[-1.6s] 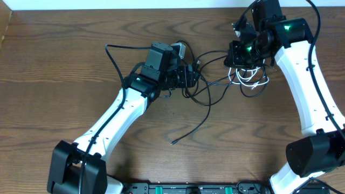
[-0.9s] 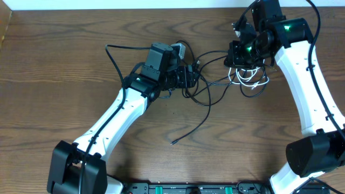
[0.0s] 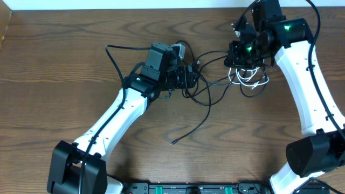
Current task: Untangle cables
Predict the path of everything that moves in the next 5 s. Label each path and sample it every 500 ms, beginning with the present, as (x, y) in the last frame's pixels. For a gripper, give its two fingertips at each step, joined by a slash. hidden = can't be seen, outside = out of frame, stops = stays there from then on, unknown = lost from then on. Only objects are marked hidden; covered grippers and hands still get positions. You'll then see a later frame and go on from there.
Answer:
white cable: (249, 77) (249, 77) (249, 77) (250, 79) (255, 80) (261, 82) (263, 82) (263, 82) (263, 84) stops
long black cable: (220, 90) (220, 90) (220, 90) (222, 91) (224, 92) (227, 93) (228, 93) stops
second black cable: (206, 75) (206, 75) (206, 75) (207, 76) (209, 77) (212, 78) stops
robot's right gripper: (225, 63)/(225, 63) (225, 64)/(225, 64) (225, 64)/(225, 64) (228, 65)/(228, 65) (237, 68)/(237, 68) (247, 70)/(247, 70) (249, 70)/(249, 70) (249, 70)/(249, 70) (249, 71)/(249, 71) (249, 72)/(249, 72) (248, 74)/(248, 74)

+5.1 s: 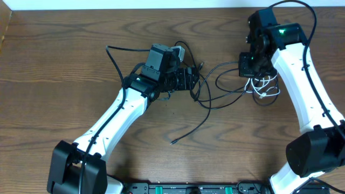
white cable: (262, 87) (255, 97) (255, 96) (255, 96) (256, 95) (255, 98) (254, 107) (244, 99) (228, 95) (224, 89) (223, 88)
long black cable: (228, 96) (226, 100) (226, 100) (226, 100) (226, 100) (226, 101) (226, 102) (223, 101) (213, 101) (211, 98) (211, 97)
second black cable: (213, 80) (210, 81) (210, 81) (210, 81) (210, 81) (210, 81) (209, 79) (210, 84) (202, 91) (198, 91) (197, 90)
robot's left gripper: (185, 78)/(200, 77) (184, 77)/(199, 77) (186, 66)/(201, 67) (204, 64)/(221, 69) (243, 82)/(258, 90) (248, 85)/(262, 92) (249, 88)/(250, 89) (239, 72)/(241, 73) (215, 70)/(217, 70) (212, 68)/(214, 68) (212, 67)/(214, 67)
robot's right gripper: (248, 75)/(248, 75) (247, 84)/(260, 86) (250, 80)/(269, 85) (266, 68)/(284, 76) (285, 68)/(301, 79) (285, 70)/(300, 80) (283, 70)/(298, 80) (247, 62)/(261, 67) (237, 59)/(252, 63) (222, 62)/(236, 63) (215, 67)/(229, 66)

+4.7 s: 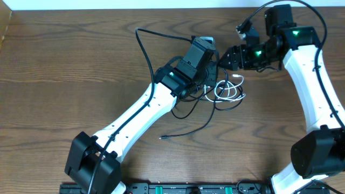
white cable: (224, 89) (222, 88) (220, 86) (216, 80) (211, 65) (203, 52) (189, 52) (180, 58) (183, 65) (188, 67) (189, 70)
long black cable: (211, 98) (210, 97) (211, 94) (212, 90) (213, 86) (214, 83) (213, 81) (212, 80) (213, 84) stops
second black cable: (198, 91) (196, 90) (195, 88) (192, 83) (186, 70) (177, 60) (162, 64) (153, 72) (160, 77) (163, 78) (164, 77)
robot's left gripper: (212, 67)/(214, 68) (210, 65)/(212, 65) (211, 65)/(213, 65) (196, 62)/(197, 62) (190, 37)/(192, 37) (160, 9)/(162, 9) (137, 10)/(139, 10) (151, 27)/(153, 27) (169, 28)/(171, 28) (169, 31)/(171, 31) (178, 34)/(179, 34)
robot's right gripper: (219, 64)/(233, 64) (215, 67)/(229, 65) (219, 66)/(221, 66) (242, 61)/(242, 61) (271, 68)/(271, 68) (271, 78)/(271, 78) (273, 74)/(273, 74) (264, 62)/(275, 67) (230, 59)/(243, 58) (206, 63)/(217, 58) (195, 72)/(204, 66)

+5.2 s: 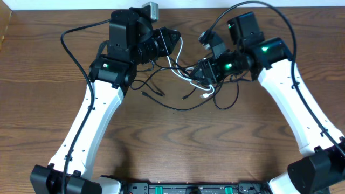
white cable: (189, 72) (188, 75) (185, 79) (186, 82) (188, 82) (184, 75) (187, 80) (195, 76) (183, 82) (190, 79) (197, 75)
second black cable: (164, 76) (166, 74) (167, 74) (166, 77) (170, 74) (174, 70) (163, 84) (166, 86) (163, 87) (167, 86) (170, 86)
robot's left gripper: (179, 34)/(180, 34) (180, 30)/(181, 30) (183, 29)/(184, 29) (185, 35)/(186, 35) (188, 33)/(189, 33) (191, 30)/(192, 30) (179, 47)/(180, 47) (166, 50)/(172, 49) (166, 51)/(172, 50) (183, 37)/(190, 36) (186, 43)/(194, 39)
robot's right gripper: (192, 76)/(200, 72) (198, 81)/(202, 78) (196, 84)/(205, 80) (193, 85)/(202, 82) (191, 92)/(200, 88) (190, 92)/(192, 92) (206, 78)/(206, 78) (250, 55)/(250, 55) (262, 48)/(265, 49) (220, 60)/(233, 59) (196, 65)/(207, 62)

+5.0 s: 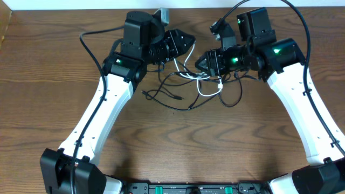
white cable: (197, 75) (194, 76) (194, 74) (193, 73) (193, 73) (193, 73) (192, 73) (196, 69) (199, 66) (201, 65) (202, 61)
second black cable: (170, 86) (169, 86) (170, 86) (167, 85) (170, 85) (172, 85) (175, 85) (174, 82) (173, 79) stops
robot's left gripper: (186, 43)/(194, 39) (180, 45)/(188, 37) (184, 41)/(184, 40) (184, 38)/(185, 37) (185, 35)/(185, 34) (184, 34)/(185, 33) (176, 44)/(177, 44) (172, 53)/(173, 52) (198, 30)/(198, 30) (202, 25)/(202, 25) (200, 19)/(200, 18)
robot's right gripper: (196, 65)/(207, 62) (185, 68)/(195, 63) (184, 68)/(192, 65) (186, 66)/(193, 64) (187, 75)/(195, 71) (192, 78)/(196, 75) (194, 74)/(194, 74) (223, 55)/(223, 55) (218, 59)/(224, 57) (201, 59)/(208, 56) (190, 57)/(196, 54)

